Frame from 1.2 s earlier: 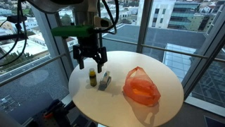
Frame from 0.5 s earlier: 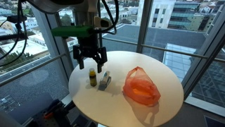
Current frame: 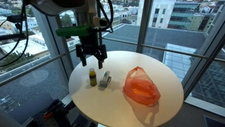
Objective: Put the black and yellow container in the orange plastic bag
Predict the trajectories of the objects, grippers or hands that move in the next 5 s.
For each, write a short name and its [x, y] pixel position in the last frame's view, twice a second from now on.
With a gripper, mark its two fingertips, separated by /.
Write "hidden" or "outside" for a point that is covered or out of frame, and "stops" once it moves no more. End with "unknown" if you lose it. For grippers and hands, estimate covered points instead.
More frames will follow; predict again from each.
black and yellow container: [93, 79] [93, 79] [93, 79] [93, 79] [93, 79] [93, 79] [93, 79] [93, 79] [93, 79] [94, 78] [97, 71]
gripper: [100, 69]/[85, 67] [101, 64]/[88, 61] [101, 63]/[89, 60] [101, 67]/[89, 64] [98, 71]/[86, 68] [96, 71]/[85, 69] [97, 72]/[86, 70] [98, 74]/[89, 72] [98, 75]/[90, 73] [96, 75]/[91, 74] [98, 67]/[93, 67]

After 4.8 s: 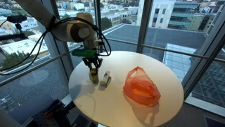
black and yellow container: [95, 76] [101, 64] [112, 60] [123, 62] [131, 67] [134, 75] [134, 81] [132, 85] [130, 88] stops
gripper: [97, 72]/[92, 71] [103, 60]/[98, 60] [115, 55]/[109, 54] [126, 57]/[120, 56] [136, 63]/[130, 61] [140, 71]/[134, 68] [139, 79]/[133, 75] [135, 83]/[130, 79] [133, 85]/[128, 81] [133, 85]/[127, 82] [135, 82]/[123, 75]

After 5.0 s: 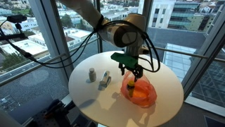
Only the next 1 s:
gripper: [135, 82]/[123, 75] [127, 76]/[115, 71] [115, 70]/[103, 65]

